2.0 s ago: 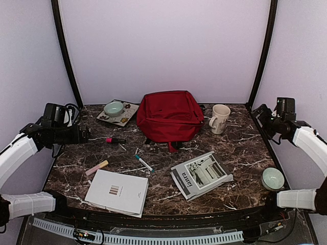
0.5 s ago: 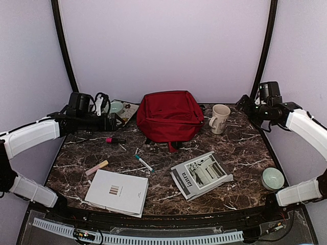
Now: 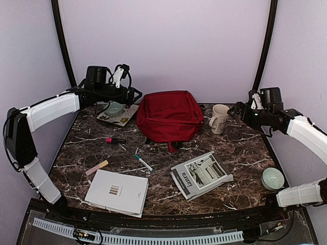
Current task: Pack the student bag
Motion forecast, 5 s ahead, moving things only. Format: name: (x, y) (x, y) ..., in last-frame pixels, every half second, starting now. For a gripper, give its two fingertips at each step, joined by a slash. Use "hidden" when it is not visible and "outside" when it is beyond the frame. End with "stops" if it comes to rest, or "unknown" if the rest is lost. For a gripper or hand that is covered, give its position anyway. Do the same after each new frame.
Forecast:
red backpack: (170, 117) (170, 117) (170, 117) (171, 118) (171, 121) (170, 131) (168, 138) stops
robot's left gripper: (128, 91)/(142, 96) (152, 95)/(162, 106) (168, 107)/(173, 119) (169, 120)/(173, 128) (176, 129)/(176, 129) (170, 130)/(170, 131) (164, 132)/(169, 150) (167, 129)/(172, 146) (167, 134)/(171, 149) (169, 137)/(172, 150) (169, 137)/(172, 151)
robot's right gripper: (228, 112)/(243, 120) (228, 109)/(242, 114) (233, 114)/(248, 120) (232, 116)/(246, 122) (227, 116)/(242, 121) (223, 114)/(238, 120) (205, 127)/(221, 132) (198, 128)/(212, 136) (199, 135)/(209, 140) (200, 141)/(206, 144) (202, 140)/(203, 140)

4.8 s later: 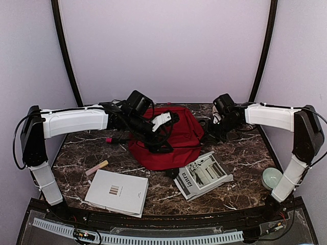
red backpack: (167, 138) (167, 139) (167, 139) (167, 139) (167, 137) (166, 135) (164, 140) (162, 144) stops
robot's left gripper: (169, 137)/(172, 151) (169, 139)/(171, 152) (167, 153)/(167, 154) (167, 153)/(167, 154) (166, 147)/(167, 148) (166, 135)/(166, 136) (158, 143)/(158, 143) (146, 152)/(147, 156) (141, 132)/(151, 146) (151, 136)/(165, 138) (147, 152)/(161, 145)
robot's right gripper: (201, 140)/(204, 141) (201, 141)/(202, 141) (201, 138)/(201, 138) (193, 137)/(193, 137) (192, 126)/(192, 126) (183, 124)/(184, 124) (177, 137)/(178, 137) (166, 159)/(169, 158) (175, 142)/(183, 138) (200, 135)/(212, 132) (205, 137)/(219, 130)

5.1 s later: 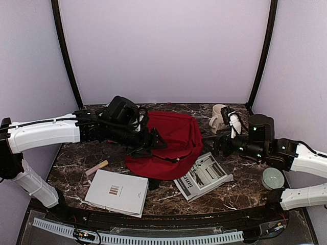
robot's left gripper: (152, 154)/(167, 147) (163, 161)/(174, 156) (163, 163)/(173, 160) (168, 164)/(173, 162) (173, 162)/(173, 162) (164, 161)/(164, 161) (158, 150)/(158, 150) (159, 141)/(159, 141) (164, 142)/(164, 142) (167, 143)/(167, 143) (167, 148)/(167, 147)
robot's right gripper: (202, 140)/(217, 132) (200, 142)/(214, 133) (202, 140)/(216, 131) (202, 140)/(216, 131) (202, 147)/(216, 136) (195, 168)/(203, 149) (188, 173)/(195, 154) (181, 166)/(191, 148) (178, 157)/(189, 141) (171, 153)/(177, 141) (170, 155)/(173, 148)

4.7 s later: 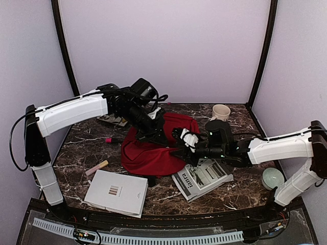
robot's left gripper: (167, 144)/(167, 144) (167, 147)/(167, 147) (163, 148)/(163, 148) (154, 150)/(154, 150) (158, 150)/(158, 150) (166, 144)/(166, 144) (167, 143)/(167, 143) (168, 140)/(168, 140) (172, 140)/(172, 140) (173, 140)/(173, 140) (176, 141)/(176, 141)
robot's right gripper: (171, 153)/(174, 146) (170, 157)/(172, 152) (170, 158)/(170, 157) (177, 163)/(177, 162) (177, 164)/(181, 157) (184, 142)/(202, 127) (197, 136)/(216, 126) (196, 165)/(207, 143) (193, 172)/(201, 147) (191, 169)/(200, 145) (180, 152)/(186, 141)

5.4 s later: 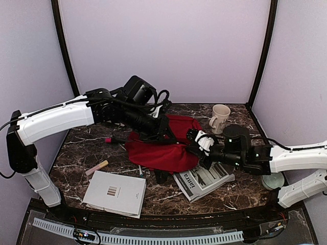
red backpack: (165, 144) (168, 147) (168, 148) (169, 148) (170, 148) (171, 148) (172, 148) (173, 149) stops
grey ianra book: (203, 177) (209, 179) (210, 179) (211, 180) (212, 180) (213, 180) (214, 180) (216, 180) stops
robot's left gripper: (175, 141)/(175, 141) (157, 143)/(157, 143) (148, 141)/(148, 141) (158, 137)/(158, 137) (167, 133)/(167, 133) (169, 133)/(169, 133) (169, 133)/(169, 133) (152, 135)/(153, 135) (144, 134)/(144, 134) (152, 131)/(153, 131) (153, 133)/(153, 133)
robot's right gripper: (186, 148)/(186, 147) (195, 150)/(196, 150) (195, 156)/(198, 150) (187, 155)/(195, 136) (178, 151)/(187, 134) (170, 149)/(175, 140) (173, 147)/(174, 147) (181, 150)/(182, 149) (181, 160)/(189, 144) (162, 151)/(172, 134) (158, 145)/(159, 143)

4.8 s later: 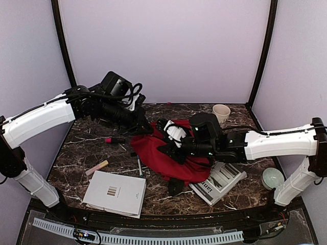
red backpack: (173, 151) (175, 152) (176, 153) (175, 155) (174, 157) (174, 157) (173, 157) (174, 148) (173, 135) (172, 134) (173, 139)
grey ianra book: (217, 180) (218, 181) (221, 180) (222, 180) (222, 180) (222, 180) (222, 180) (221, 177) stops
robot's left gripper: (153, 132)/(153, 132) (149, 134)/(149, 134) (143, 140)/(143, 140) (141, 139)/(141, 139) (131, 140)/(141, 138) (135, 160)/(146, 160) (137, 174)/(144, 174) (151, 163)/(151, 163) (154, 138)/(155, 138) (152, 147)/(152, 147) (150, 157)/(150, 157)
robot's right gripper: (158, 148)/(162, 141) (164, 149)/(164, 148) (169, 153)/(170, 152) (170, 160)/(172, 154) (171, 154)/(180, 137) (202, 146)/(218, 142) (205, 163)/(213, 162) (201, 148)/(201, 148) (197, 128)/(197, 128) (195, 133)/(196, 133) (201, 146)/(201, 146)

